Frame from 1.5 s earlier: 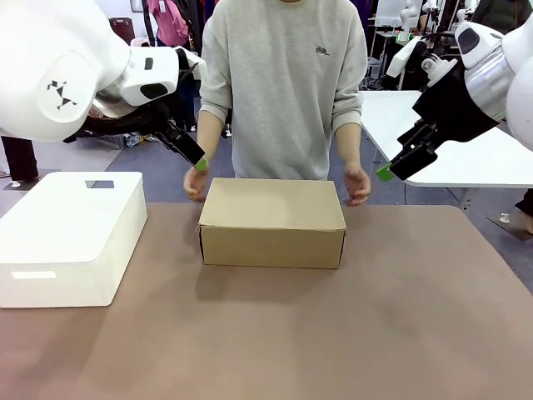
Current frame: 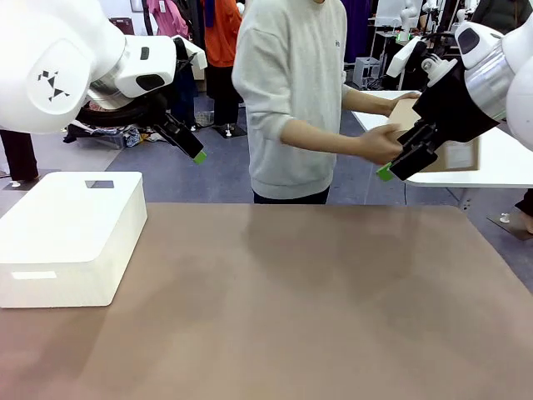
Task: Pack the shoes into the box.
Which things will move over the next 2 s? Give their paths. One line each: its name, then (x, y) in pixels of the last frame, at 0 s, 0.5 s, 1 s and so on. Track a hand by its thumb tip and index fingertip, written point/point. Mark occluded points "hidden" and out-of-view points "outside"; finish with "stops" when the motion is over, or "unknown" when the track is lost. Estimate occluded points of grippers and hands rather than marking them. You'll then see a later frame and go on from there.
hand on the left: (400, 126)/(414, 145) (425, 141)/(442, 155) (387, 169)/(396, 182) (333, 200)/(333, 213) (290, 224)/(282, 238)
hand on the right: (419, 95)/(417, 105) (408, 103)/(408, 114) outside outside outside

